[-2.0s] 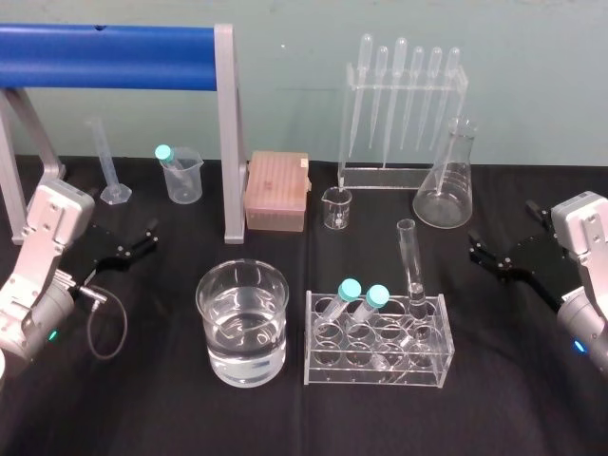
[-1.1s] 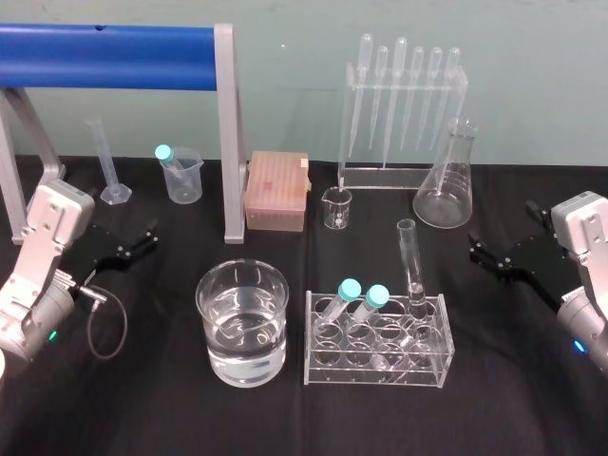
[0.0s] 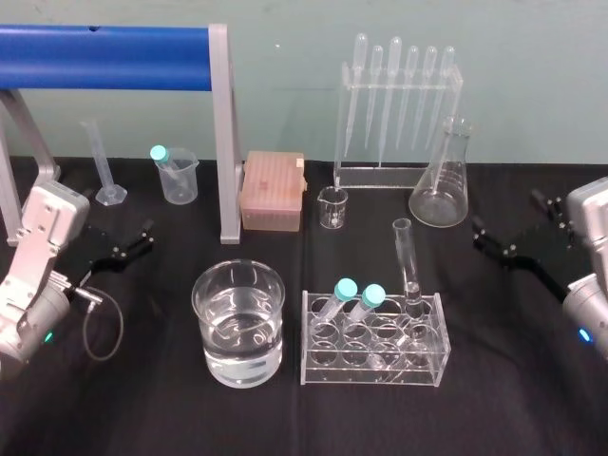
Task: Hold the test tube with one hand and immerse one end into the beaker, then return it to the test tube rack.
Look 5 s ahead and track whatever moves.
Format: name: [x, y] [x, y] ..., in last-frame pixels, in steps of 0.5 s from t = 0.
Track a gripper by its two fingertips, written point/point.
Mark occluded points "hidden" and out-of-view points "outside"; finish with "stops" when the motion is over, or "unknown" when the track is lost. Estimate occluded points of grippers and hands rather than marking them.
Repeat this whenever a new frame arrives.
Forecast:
glass test tube: [410, 282] [410, 282] [410, 282] [410, 282] [410, 282] [410, 282] [411, 282] [413, 281] [413, 280] [420, 254] [414, 232]
robot's right gripper: [476, 216]/[530, 192] [471, 153]/[519, 131] [404, 216]/[441, 175] [381, 241]/[418, 203] [374, 256]/[410, 220] [373, 256]/[410, 220] [376, 253]/[407, 222] [386, 244]/[399, 230] [389, 242]/[398, 233] [399, 217]/[407, 209] [409, 148]/[418, 140]

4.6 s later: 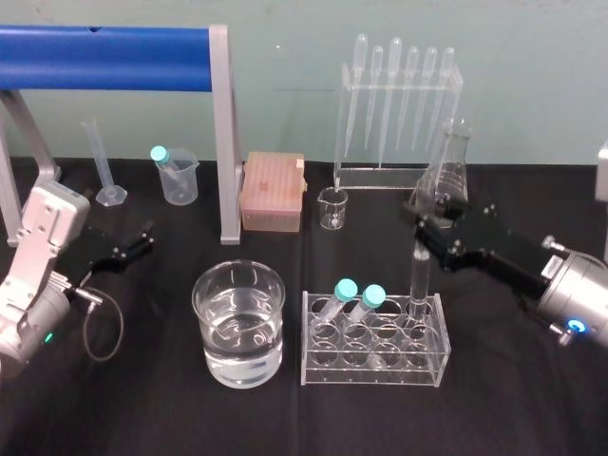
glass test tube: [422, 248] [412, 228] [401, 209] [393, 193] [393, 193] [393, 193] [377, 183] [307, 190] [253, 219] [229, 252] [223, 269]
robot's right gripper: [404, 203]/[412, 195] [402, 143]/[411, 135] [372, 148]/[381, 141] [373, 148]/[382, 140] [374, 147]/[383, 140] [374, 148]/[382, 140] [371, 146]/[380, 138] [282, 133]/[287, 121] [208, 184]/[211, 171] [191, 222]/[194, 209] [189, 242]/[192, 230]

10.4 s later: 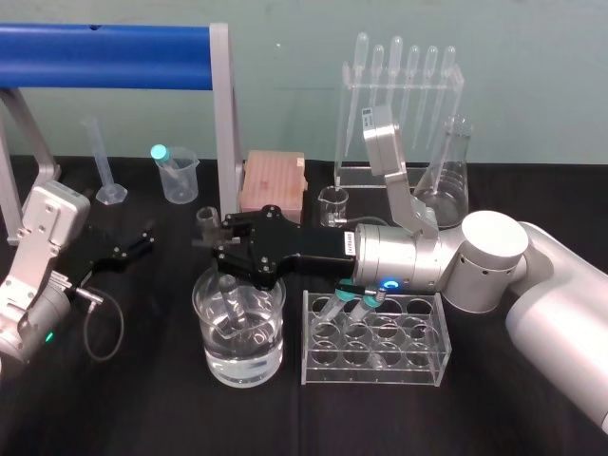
glass test tube: [224, 273] [224, 273] [224, 273] [224, 273] [226, 272] [227, 271] [238, 231] [308, 142] [412, 178] [419, 206] [425, 234]
robot's right gripper: [191, 244]/[194, 232] [191, 244]/[194, 232] [191, 244]/[194, 232] [191, 244]/[194, 232] [191, 244]/[194, 232] [191, 244]/[194, 232] [193, 206]/[196, 192] [292, 77]/[299, 62] [412, 141]/[421, 131] [431, 178]/[440, 170] [418, 197]/[426, 189]

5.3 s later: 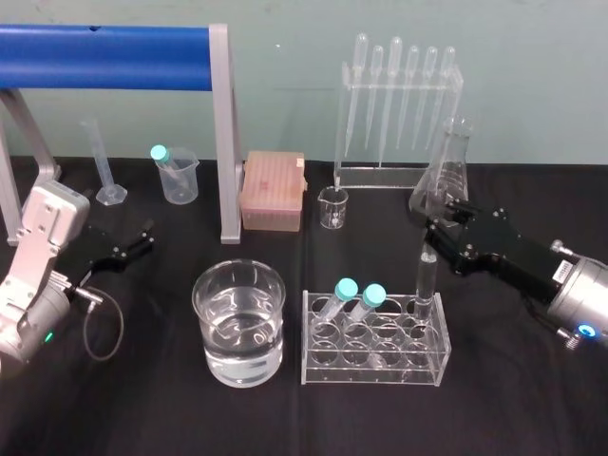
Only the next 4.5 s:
glass test tube: [429, 251] [422, 265] [416, 276] stops
robot's right gripper: [413, 208]/[421, 200] [401, 229]/[408, 222] [396, 234]/[404, 227] [397, 233]/[404, 226] [387, 239]/[409, 217] [383, 245]/[415, 214] [472, 110]/[527, 76] [500, 202]/[552, 191] [456, 229]/[502, 217] [458, 229]/[504, 217]

